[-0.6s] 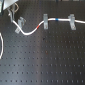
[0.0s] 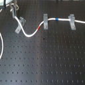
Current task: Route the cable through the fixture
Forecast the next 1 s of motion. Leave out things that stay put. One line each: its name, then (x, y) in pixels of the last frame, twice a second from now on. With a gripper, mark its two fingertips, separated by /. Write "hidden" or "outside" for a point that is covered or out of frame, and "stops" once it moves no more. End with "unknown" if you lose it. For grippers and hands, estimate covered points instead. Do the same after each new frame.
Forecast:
robot gripper: (14, 18)/(16, 16) (17, 17)/(19, 16) (18, 17)/(20, 15)

